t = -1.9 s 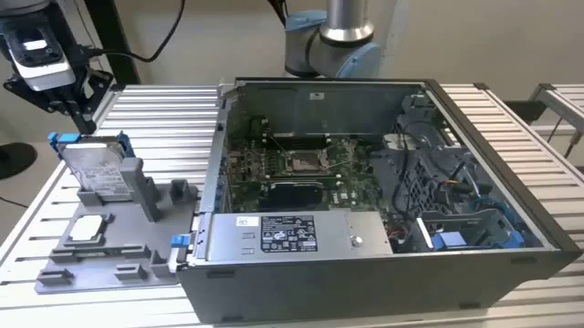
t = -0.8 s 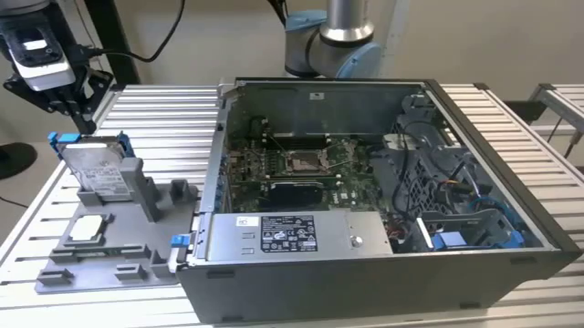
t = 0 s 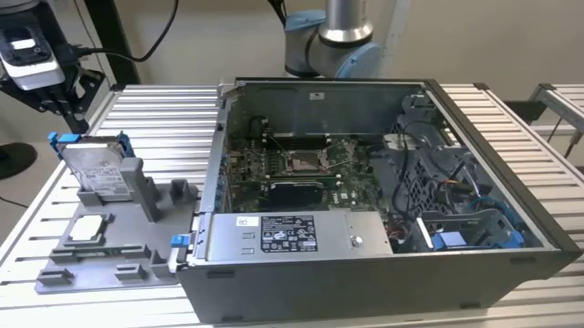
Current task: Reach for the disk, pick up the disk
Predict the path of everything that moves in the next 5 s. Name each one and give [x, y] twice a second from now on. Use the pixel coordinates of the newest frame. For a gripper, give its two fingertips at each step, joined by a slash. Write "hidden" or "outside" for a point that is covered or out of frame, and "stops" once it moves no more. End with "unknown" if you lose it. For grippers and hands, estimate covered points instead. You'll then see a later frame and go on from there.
gripper: [86, 133]/[86, 133] [79, 132]/[79, 132] [73, 131]/[73, 131] [68, 131]/[68, 131] [64, 130]/[64, 130] stops

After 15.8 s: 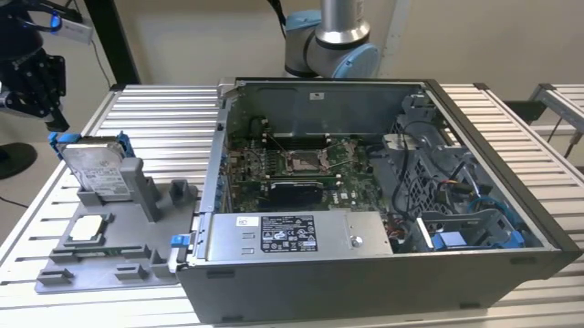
gripper: [63, 132]/[63, 132] [63, 132]/[63, 132] [63, 131]/[63, 131] [63, 132]/[63, 132] [63, 132]/[63, 132] [71, 107]/[45, 145] stops

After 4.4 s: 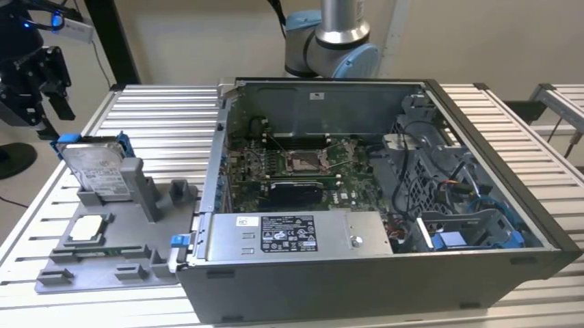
gripper: [71, 107]/[45, 145] [72, 109]/[47, 147] [74, 113]/[50, 151] [76, 117]/[53, 155] [77, 120]/[55, 158] [79, 122]/[57, 160] [81, 124]/[59, 162] [83, 128]/[62, 165] [85, 131]/[65, 169] [87, 135]/[68, 172] [89, 138]/[70, 175]

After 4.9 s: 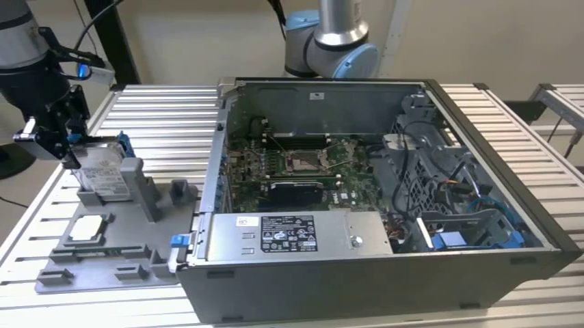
gripper: [89, 137]/[70, 175] [91, 139]/[72, 176] [93, 140]/[74, 177] [94, 141]/[76, 178] [95, 142]/[77, 179] [95, 142]/[78, 179] [95, 142]/[78, 179] [93, 153]/[84, 172] [90, 165]/[90, 165] stops

